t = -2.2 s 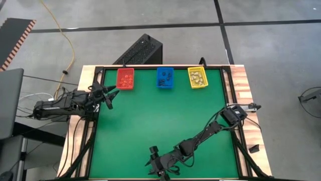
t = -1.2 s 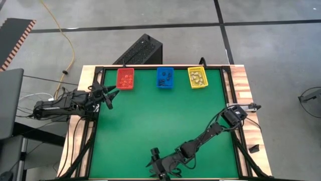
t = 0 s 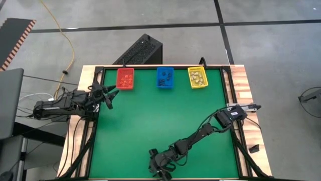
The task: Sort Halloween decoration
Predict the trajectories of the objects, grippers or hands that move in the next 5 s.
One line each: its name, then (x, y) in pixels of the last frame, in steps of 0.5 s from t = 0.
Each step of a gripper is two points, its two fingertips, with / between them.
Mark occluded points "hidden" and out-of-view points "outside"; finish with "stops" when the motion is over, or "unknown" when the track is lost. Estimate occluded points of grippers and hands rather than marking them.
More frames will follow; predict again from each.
robot's right gripper: (152, 178)/(149, 169) (153, 174)/(149, 166) (151, 169)/(149, 165) (148, 164)/(148, 164) (146, 153)/(146, 153) (149, 167)/(147, 163) (149, 173)/(144, 165) (145, 176)/(141, 168) (146, 174)/(142, 167) (147, 169)/(145, 166) (144, 166)/(142, 164)

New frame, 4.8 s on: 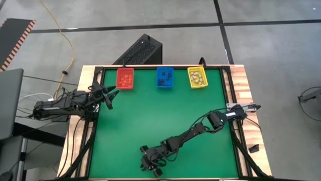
small black ring decoration: hidden hidden (169, 110) (168, 96) (168, 79) (168, 75) (166, 75) (164, 76) (164, 76) (165, 75) (166, 75)
robot's right gripper: (145, 168)/(144, 165) (145, 150)/(144, 147) (162, 125)/(161, 122) (170, 93)/(170, 91) (167, 78)/(167, 76) (166, 76)/(167, 74) (165, 74)/(166, 72) (164, 75)/(165, 73) (162, 76)/(163, 74) (164, 75)/(165, 72) (164, 71)/(167, 66)

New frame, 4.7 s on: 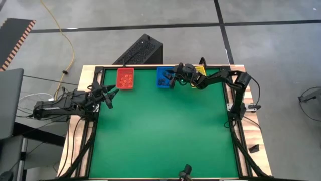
robot's left gripper: (116, 86)/(119, 89) (117, 85)/(119, 89) (116, 84)/(118, 88) (116, 95)/(115, 101) (119, 98)/(118, 104) (124, 102)/(124, 107) (125, 103)/(124, 109) (126, 103)/(125, 108) (127, 105)/(126, 110) stops
robot's right gripper: (164, 75)/(167, 71) (168, 68)/(171, 63) (192, 87)/(193, 80) (202, 102)/(201, 95) (204, 106)/(204, 99) (203, 109)/(202, 102) stops

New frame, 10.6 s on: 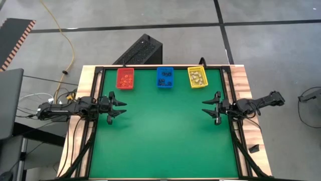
black wheeled office chair: hidden hidden hidden hidden hidden hidden hidden (16, 20) (46, 16) (83, 13) (118, 10)

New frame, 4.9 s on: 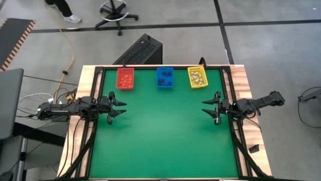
black wheeled office chair: (114, 10) (143, 11) (172, 14) (197, 18) (213, 22) (228, 27) (245, 35) (265, 47) (281, 61) (288, 74) (293, 84)

